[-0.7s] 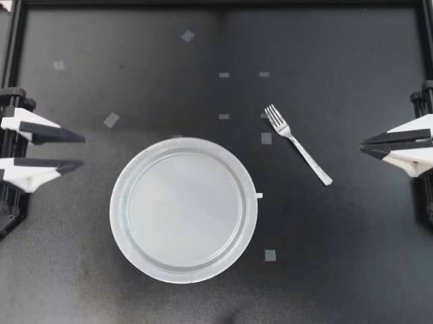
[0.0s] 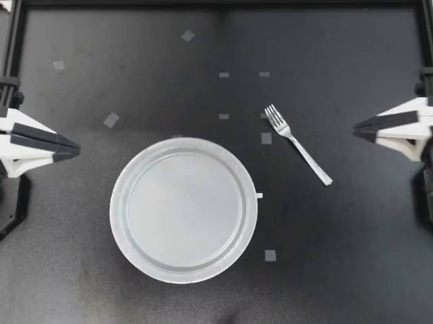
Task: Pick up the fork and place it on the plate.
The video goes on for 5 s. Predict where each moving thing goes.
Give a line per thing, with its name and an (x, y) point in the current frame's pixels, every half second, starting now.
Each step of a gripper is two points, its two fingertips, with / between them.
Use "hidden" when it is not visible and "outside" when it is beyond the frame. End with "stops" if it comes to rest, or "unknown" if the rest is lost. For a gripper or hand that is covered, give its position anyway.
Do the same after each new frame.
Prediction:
silver fork: (297, 144) (297, 144) (297, 144) (297, 144) (297, 144) (297, 144) (296, 144) (289, 137) (226, 123) (168, 125) (154, 131)
robot's left gripper: (75, 150)/(75, 150) (96, 150)/(93, 173) (106, 149)/(102, 186) (105, 174)/(96, 213) (102, 189)/(90, 229) (100, 197)/(86, 237) (100, 199)/(86, 239) (99, 199)/(85, 238) (109, 161)/(96, 207) (158, 135)/(152, 187) (163, 132)/(159, 179)
robot's right gripper: (365, 128)/(365, 127) (318, 166)/(332, 139) (284, 171)/(304, 150) (283, 151)/(305, 133) (285, 154)/(307, 136) (291, 147)/(303, 138) (292, 147)/(304, 139) (292, 139)/(293, 139) (219, 96)/(219, 95) (173, 126)/(173, 126) (162, 131)/(162, 131)

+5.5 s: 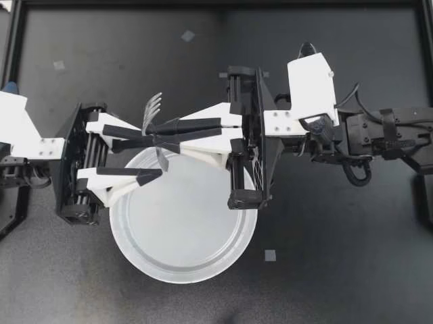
silver fork: (154, 132) (153, 132) (164, 142) (168, 156) (145, 184) (123, 212) (121, 219) (122, 223) stops
robot's left gripper: (160, 141)/(156, 176) (160, 157)/(159, 163) (160, 157)/(160, 163) (145, 185)/(144, 190) (83, 234)/(83, 238) (76, 237)/(76, 241) (79, 239)/(80, 243) (80, 238)/(82, 246) (75, 226)/(84, 258) (74, 226)/(83, 258) (76, 228)/(86, 260)
robot's right gripper: (161, 131)/(161, 131) (161, 130)/(161, 130) (165, 153)/(167, 122) (209, 169)/(215, 113) (221, 170)/(227, 116) (223, 170)/(229, 118) (220, 170)/(228, 119) stops

